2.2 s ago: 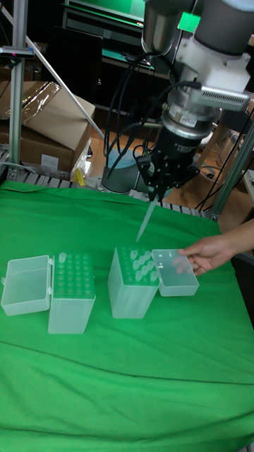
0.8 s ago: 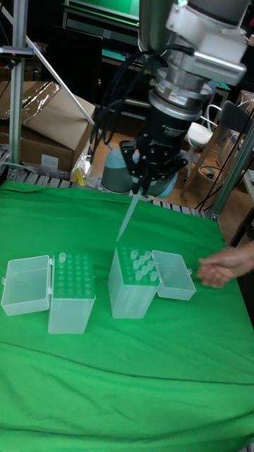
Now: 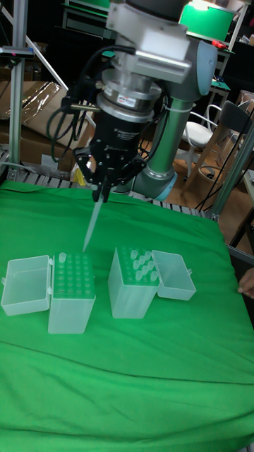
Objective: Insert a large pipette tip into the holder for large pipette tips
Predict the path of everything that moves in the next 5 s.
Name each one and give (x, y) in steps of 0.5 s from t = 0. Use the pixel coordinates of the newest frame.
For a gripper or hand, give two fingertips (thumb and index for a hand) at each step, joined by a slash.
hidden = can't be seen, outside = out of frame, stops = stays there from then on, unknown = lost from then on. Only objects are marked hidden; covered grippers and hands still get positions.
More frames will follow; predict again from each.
large translucent pipette tip: (93, 223) (84, 223) (74, 222) (75, 225) (75, 227) (73, 241) (71, 255) (69, 269) stops
black two-finger gripper: (95, 201)/(105, 202) (85, 201)/(94, 202) (75, 202)/(84, 202) (75, 204)/(84, 204) (75, 207)/(85, 207) (74, 212)/(85, 212) (72, 217)/(86, 216) (71, 222)/(87, 221) (83, 224)/(98, 224) (94, 226)/(109, 227) (93, 224)/(107, 224)
human hand: (239, 290)/(240, 284) (238, 291)/(239, 284) (237, 291)/(238, 284) (237, 291)/(238, 285) (237, 291)/(238, 285) (236, 292)/(237, 286) (235, 292)/(237, 286) (235, 293)/(236, 287) (214, 284)/(211, 286) (193, 275)/(187, 286) (187, 271)/(179, 282)

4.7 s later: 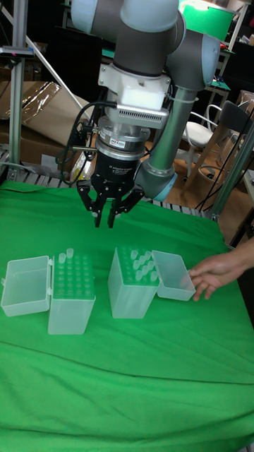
large translucent pipette tip: (128, 270) (127, 269) (125, 268) (102, 255) (79, 241) (70, 236) stops
clear lidded tip box with many tips: (147, 282) (146, 280) (145, 278) (121, 264) (97, 251) (87, 246) stops
black two-finger gripper: (97, 227)/(111, 228) (90, 222)/(104, 222) (84, 218)/(99, 218) (86, 219)/(102, 218) (89, 219)/(104, 218) (89, 219)/(105, 218) (88, 217)/(104, 217) (87, 216)/(103, 217) (75, 216)/(91, 217) (60, 217)/(76, 218) (60, 214)/(76, 214)
human hand: (189, 273)/(182, 286) (185, 269)/(178, 280) (183, 266)/(175, 275) (159, 254)/(152, 263) (135, 242)/(129, 252) (128, 241)/(125, 250) (133, 246)/(132, 256) (138, 252)/(139, 261) outside outside outside

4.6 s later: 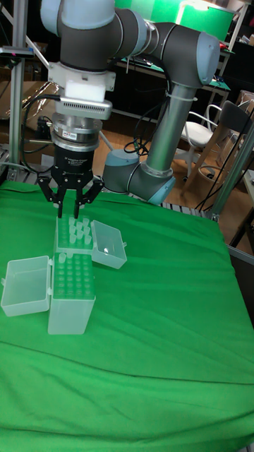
black two-finger gripper: (60, 217)/(76, 218) (61, 213)/(76, 213) (61, 208)/(76, 209) (62, 207)/(77, 208) (65, 216)/(79, 217) (66, 218)/(79, 219) (66, 218)/(78, 219) (66, 219)/(78, 219) (67, 219)/(77, 220) stops

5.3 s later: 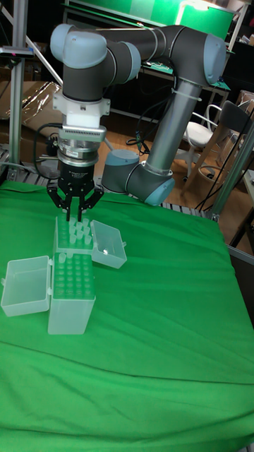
large translucent pipette tip: (70, 237) (70, 237) (70, 237) (70, 235) (70, 226) (71, 216) (72, 202) (72, 191) (69, 189) (68, 182) (67, 175)
clear lidded tip box with many tips: (86, 247) (86, 247) (86, 247) (85, 247) (82, 246) (81, 246) (79, 246) (77, 246) (76, 245) (95, 264) (120, 287)
black two-finger gripper: (68, 220)/(79, 221) (67, 222)/(79, 222) (67, 223)/(77, 223) (68, 221)/(75, 222) (69, 211)/(76, 211) (70, 199)/(77, 200) (72, 184)/(79, 185) (73, 172)/(80, 173) (70, 169)/(78, 170) (69, 161)/(77, 162) (69, 151)/(77, 152)
human hand: outside outside outside outside outside outside outside (187, 255)/(189, 267) (118, 238)/(115, 250) (120, 250)/(117, 258) (141, 269)/(137, 271)

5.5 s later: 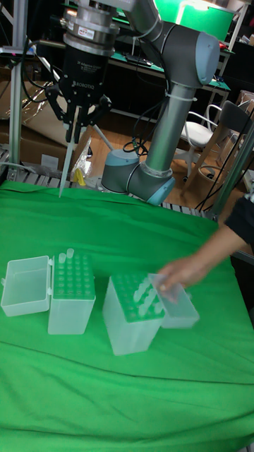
large translucent pipette tip: (67, 167) (80, 174) (94, 182) (93, 196) (92, 211) (93, 225) (92, 230) (90, 234) (89, 239) (88, 236) (88, 233)
clear lidded tip box with many tips: (145, 311) (138, 306) (131, 302) (130, 302) stops
black two-finger gripper: (68, 142)/(77, 143) (82, 150)/(90, 151) (96, 157)/(104, 158) (95, 172)/(103, 173) (94, 187)/(102, 187) (95, 202)/(104, 203) (94, 206)/(102, 207) (92, 211)/(101, 211) (91, 215)/(99, 216) (90, 212)/(99, 213) (90, 209)/(98, 210)
human hand: (162, 288)/(158, 285) (141, 273)/(136, 276) (121, 259)/(114, 266) (135, 260)/(133, 269) (148, 261)/(152, 271) (188, 271)/(177, 275) (182, 267)/(175, 268) (176, 263)/(172, 261) (170, 259)/(169, 253) (201, 276)/(201, 270) (233, 293)/(232, 286)

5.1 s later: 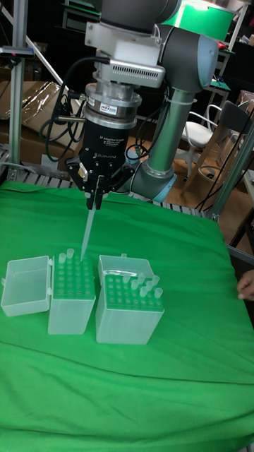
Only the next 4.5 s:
large translucent pipette tip: (88, 232) (87, 234) (88, 236) (90, 240) (92, 244) (90, 238) (89, 233) (93, 215) (89, 215) (86, 216)
black two-finger gripper: (90, 209)/(98, 209) (90, 211)/(98, 211) (90, 213)/(98, 213) (91, 215)/(99, 216) (92, 217)/(100, 218) (90, 211)/(99, 212) (89, 205)/(97, 205) (94, 187)/(103, 187) (90, 189)/(99, 190) (86, 192)/(95, 192)
human hand: (239, 297)/(239, 289) (239, 302)/(238, 295) (236, 306)/(233, 299) (218, 302)/(215, 298) (200, 298)/(197, 298) (191, 290)/(187, 290) (182, 282)/(178, 282) (184, 284)/(180, 284) (185, 287)/(183, 289) (187, 290)/(185, 294)

